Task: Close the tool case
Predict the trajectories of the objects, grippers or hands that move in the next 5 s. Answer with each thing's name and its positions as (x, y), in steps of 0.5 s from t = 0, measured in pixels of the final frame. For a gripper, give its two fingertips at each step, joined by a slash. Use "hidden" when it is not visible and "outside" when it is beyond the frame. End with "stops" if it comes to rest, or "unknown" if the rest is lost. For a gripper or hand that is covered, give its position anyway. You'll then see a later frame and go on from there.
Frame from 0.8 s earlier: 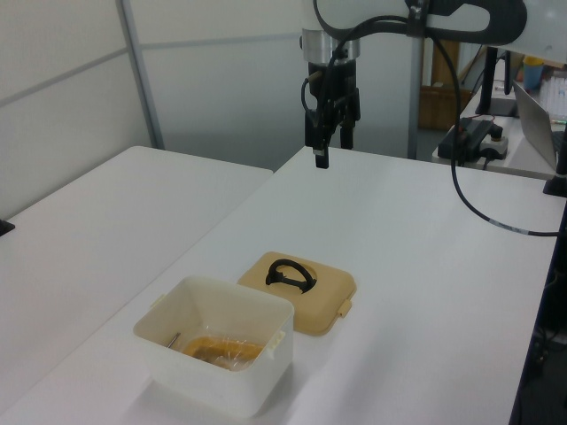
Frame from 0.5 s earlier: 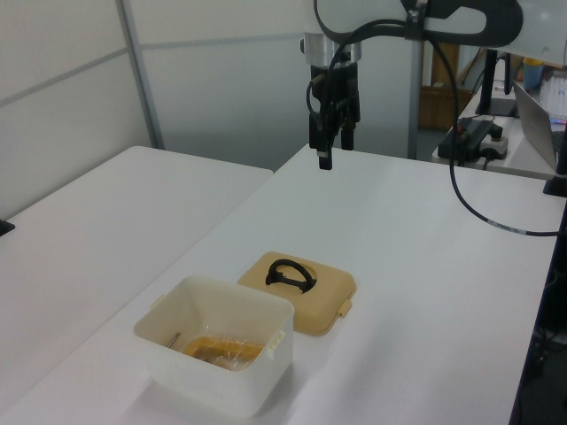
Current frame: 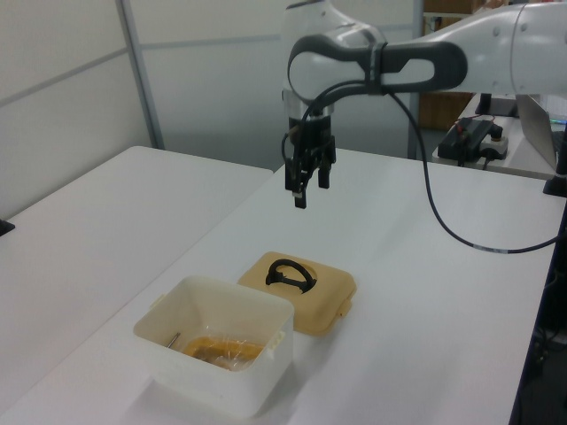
tan case lid with black handle: (296, 290) (296, 290) (296, 290) (296, 290) (296, 290) (294, 291) (298, 268) (306, 235) (293, 239) (274, 265) (255, 289)
gripper: (324, 188)/(302, 207) (312, 216)/(287, 235) (304, 236)/(280, 258) (303, 246)/(281, 267) (298, 259)/(287, 272) (289, 269)/(287, 272) (292, 247)/(290, 249) (306, 205)/(303, 208) (294, 206)/(291, 209) (270, 235)/(267, 238) (253, 256)/(250, 259)

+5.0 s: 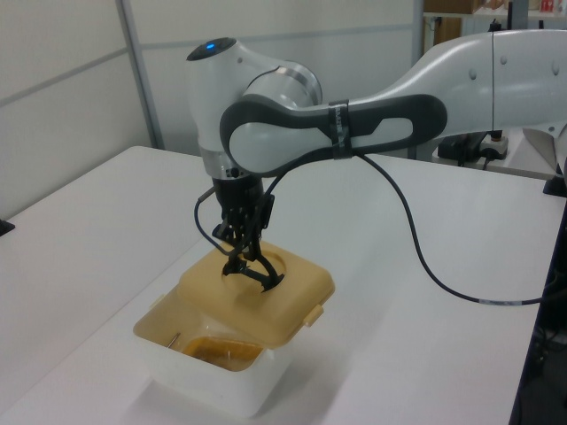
tan case lid with black handle: (256, 289) (236, 291) (219, 294) (216, 303) (214, 314) stops
gripper: (256, 254)/(252, 257) (230, 263)/(226, 266) (221, 259)/(217, 262) (216, 267)/(213, 271) (214, 275)/(211, 278) (214, 283)/(205, 293) (225, 270)/(199, 299) (261, 230)/(237, 264) (299, 184)/(278, 213) (317, 176)/(297, 200) (322, 171)/(301, 195)

